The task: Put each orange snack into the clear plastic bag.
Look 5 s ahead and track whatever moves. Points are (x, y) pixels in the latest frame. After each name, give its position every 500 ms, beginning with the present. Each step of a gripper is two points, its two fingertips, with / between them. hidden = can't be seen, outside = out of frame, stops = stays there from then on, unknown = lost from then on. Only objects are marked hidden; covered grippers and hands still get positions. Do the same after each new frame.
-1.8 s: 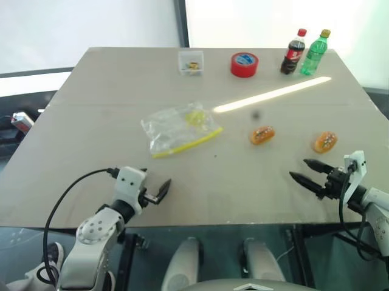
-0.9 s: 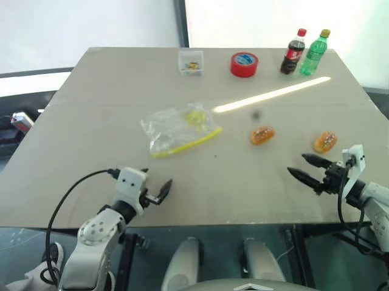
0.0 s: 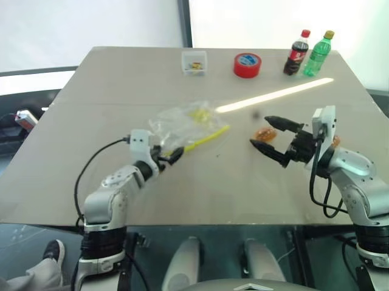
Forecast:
clear plastic bag with yellow zipper: (188, 127) (202, 133) (209, 141) (203, 139) (190, 123) (190, 122) (190, 120) (193, 120) (195, 120) (197, 119) (199, 125)
orange bread snack: (329, 143) (326, 142) (325, 142) (322, 141) stops
left gripper: (159, 146)/(184, 147) (183, 154)/(193, 155) (198, 161)/(200, 163) (179, 150)/(188, 151) (162, 126)/(176, 128) (169, 129)/(183, 134) (176, 132)/(187, 138) (182, 133)/(185, 136) (185, 133)/(188, 135) (187, 132)/(190, 135) (195, 134)/(198, 137)
right gripper: (250, 140)/(264, 118) (239, 150)/(251, 126) (229, 152)/(235, 130) (222, 143)/(224, 129) (213, 122)/(214, 118) (211, 121)/(213, 117) (210, 120)/(212, 116) (220, 129)/(228, 115) (211, 130)/(215, 124) (204, 130)/(206, 128) (210, 131)/(212, 128)

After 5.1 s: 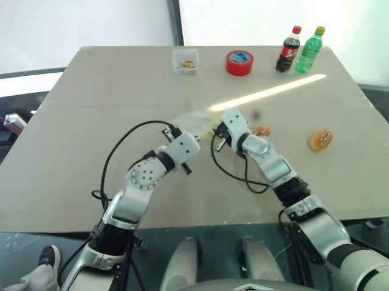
clear plastic bag with yellow zipper: (200, 127) (200, 124) (196, 122) (192, 120) (194, 121) (196, 121) (202, 122) (203, 121) (205, 118) (216, 122) (218, 128)
orange bread snack: (258, 134) (259, 134) (259, 135) (258, 136) (253, 137) (245, 130) (225, 127) (234, 128) (229, 130) (227, 124) (230, 133)
left gripper: (196, 135)/(199, 137) (194, 133)/(197, 135) (188, 131)/(191, 133) (183, 131)/(186, 133) (186, 132)/(189, 134) (188, 132)/(191, 134) (197, 132)/(200, 134) (201, 132)/(204, 134) (207, 127)/(210, 130) (214, 139)/(217, 142) (210, 136)/(213, 139)
right gripper: (211, 131)/(214, 128) (213, 135)/(222, 117) (234, 132)/(251, 117) (246, 140)/(270, 130) (238, 136)/(260, 124) (235, 134)/(251, 126) (218, 133)/(232, 124) (230, 135)/(240, 124) (228, 136)/(235, 123) (225, 132)/(235, 120) (226, 140)/(243, 123)

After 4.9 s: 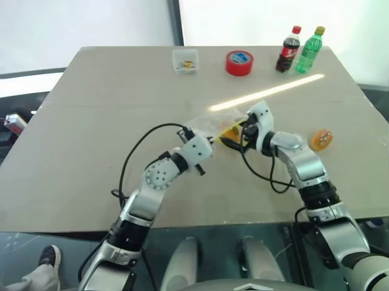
clear plastic bag with yellow zipper: (218, 127) (218, 129) (218, 129) (219, 129) (219, 129) (220, 130) (220, 130) (220, 129) (218, 127) (211, 128) (207, 129)
orange bread snack: (230, 133) (229, 133) (228, 134) (228, 134) (228, 134) (229, 134) (229, 134) (229, 133) (222, 125) (212, 127) (206, 129)
orange bread snack: (321, 140) (321, 140) (323, 140) (325, 140) (313, 137) (295, 133) (268, 134) (244, 135) (237, 124) (226, 126) (220, 127)
left gripper: (211, 137)/(213, 140) (207, 134)/(210, 137) (209, 136)/(212, 139) (211, 138)/(214, 141) (212, 138)/(214, 141) (212, 139)/(214, 141) (213, 139)/(215, 141) (214, 139)/(217, 141) (220, 139)/(222, 142) stops
right gripper: (219, 138)/(237, 121) (253, 146)/(269, 128) (283, 137)/(303, 129) (314, 129)/(337, 129) (304, 132)/(320, 134) (290, 136)/(302, 133) (266, 143)/(276, 137) (243, 142)/(251, 137) (240, 129)/(246, 123) (228, 135)/(236, 119) (230, 134)/(243, 117)

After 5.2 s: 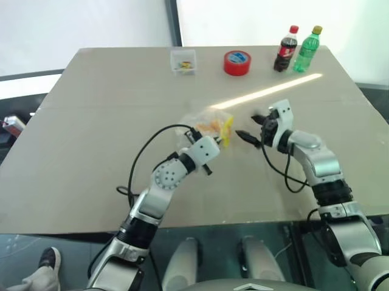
clear plastic bag with yellow zipper: (206, 129) (206, 129) (206, 128) (228, 116) (238, 117) (240, 124) (241, 127) (241, 130) stops
orange bread snack: (205, 129) (206, 129) (205, 126) (226, 121) (231, 126) (230, 135) (230, 138) stops
orange bread snack: (219, 127) (219, 127) (221, 127) (240, 118) (245, 122) (243, 132) (241, 135) (239, 139) stops
left gripper: (218, 138)/(221, 140) (218, 138)/(220, 140) (216, 137)/(218, 139) (219, 117)/(222, 119) (220, 112)/(224, 114) (215, 120)/(218, 122) (213, 122)/(216, 124) (216, 123)/(219, 125) (214, 124)/(217, 127) (215, 125)/(218, 127) (216, 127)/(219, 130)
right gripper: (235, 131)/(250, 117) (228, 123)/(234, 110) (233, 115)/(236, 110) (253, 102)/(254, 99) (266, 105)/(270, 99) (274, 111)/(281, 99) (246, 110)/(250, 87) (218, 124)/(216, 100) (211, 124)/(209, 118) (211, 124)/(210, 121) (225, 122)/(224, 120)

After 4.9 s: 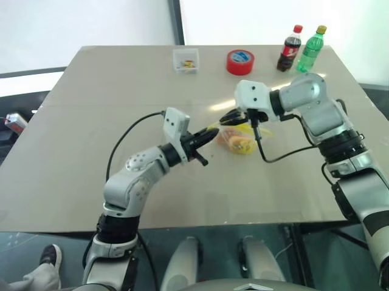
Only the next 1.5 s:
clear plastic bag with yellow zipper: (241, 133) (238, 129) (238, 126) (235, 112)
orange bread snack: (227, 138) (226, 136) (226, 133) (224, 116)
orange bread snack: (239, 143) (239, 136) (240, 133) (238, 115)
left gripper: (216, 127)/(219, 130) (216, 128)/(219, 130) (215, 123)/(218, 125) (206, 108)/(210, 111)
right gripper: (220, 124)/(219, 121) (245, 118)/(244, 115) (266, 111)/(266, 109) (265, 100)/(265, 98)

